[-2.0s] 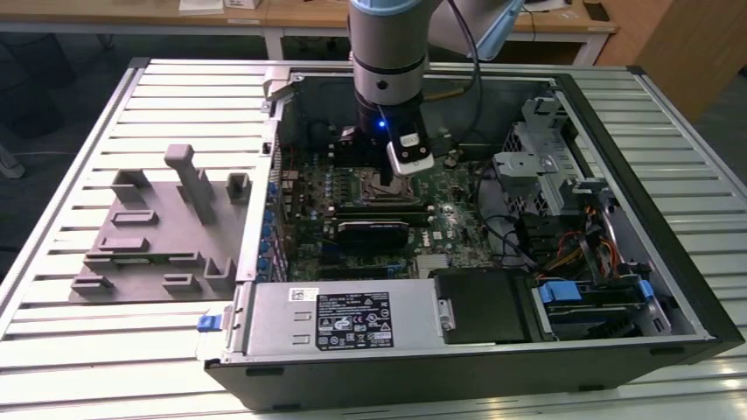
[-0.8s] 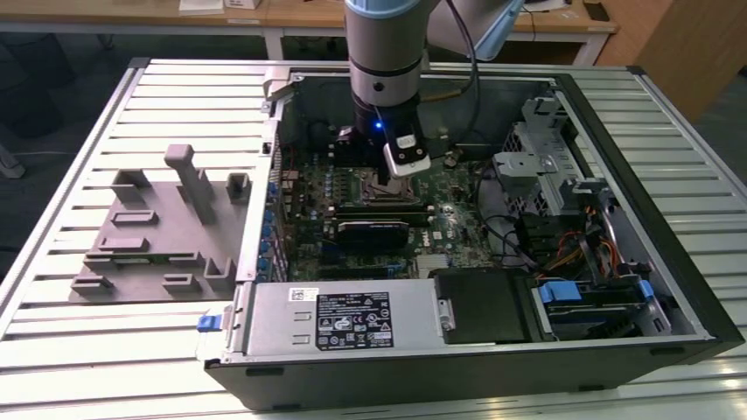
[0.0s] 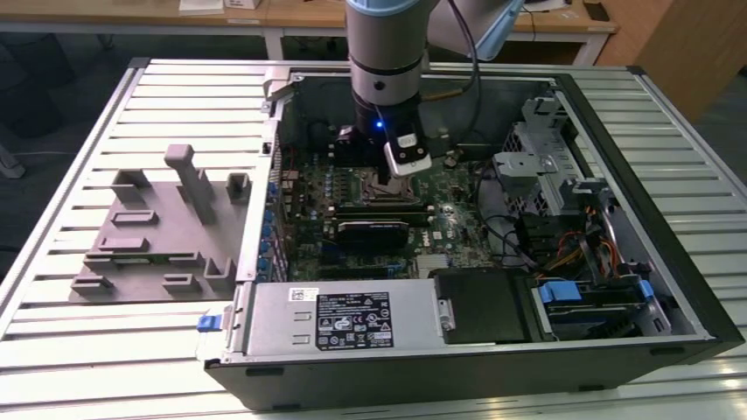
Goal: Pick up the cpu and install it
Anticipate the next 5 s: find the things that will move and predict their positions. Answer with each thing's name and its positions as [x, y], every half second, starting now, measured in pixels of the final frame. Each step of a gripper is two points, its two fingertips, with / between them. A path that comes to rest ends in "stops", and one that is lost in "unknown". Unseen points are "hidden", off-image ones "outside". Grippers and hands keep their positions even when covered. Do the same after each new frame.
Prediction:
gripper: [385, 180]/[384, 180] [386, 180]/[386, 180] [388, 182]/[387, 182] [388, 186]/[388, 186] [389, 190]/[388, 190] [389, 193]/[388, 193] [385, 194]/[385, 194] [382, 195]/[382, 195] [380, 197]/[379, 197] [376, 200]/[376, 200] [371, 202]/[371, 202]

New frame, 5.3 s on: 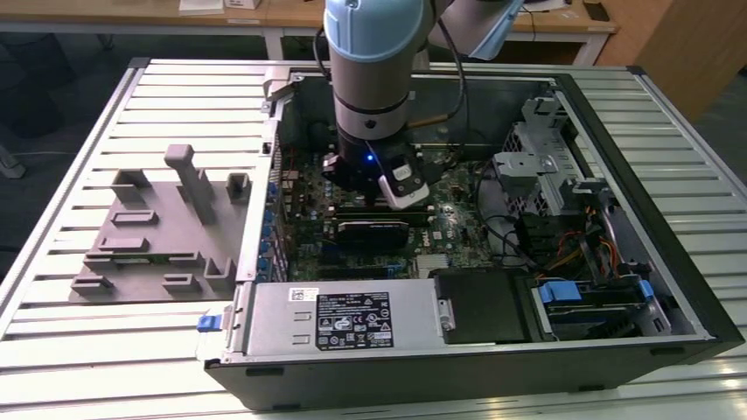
gripper: [370, 200]/[369, 200] [367, 199]/[366, 199] [365, 201]/[364, 201] [362, 201]/[362, 201] [360, 199]/[360, 199] [359, 200]/[359, 200] stops

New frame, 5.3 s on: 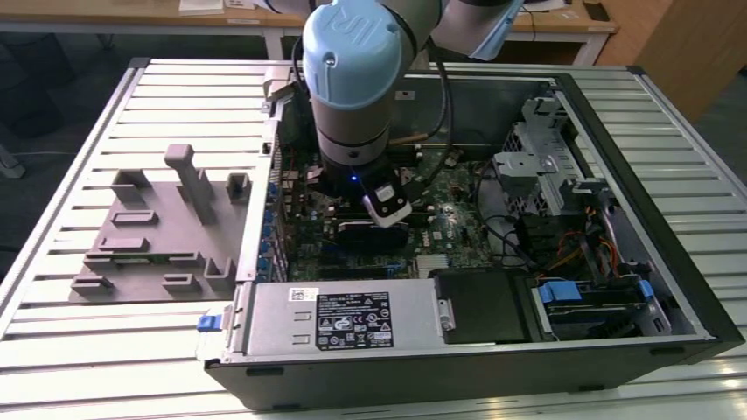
gripper: [355, 202]/[354, 202] [355, 200]/[354, 200] [355, 193]/[354, 193] [355, 187]/[355, 187] [356, 187]/[355, 187] [360, 187]/[359, 187] [366, 186]/[365, 186] [370, 185]/[369, 185] [373, 183]/[373, 183] [378, 181]/[377, 181] [383, 180]/[382, 180]

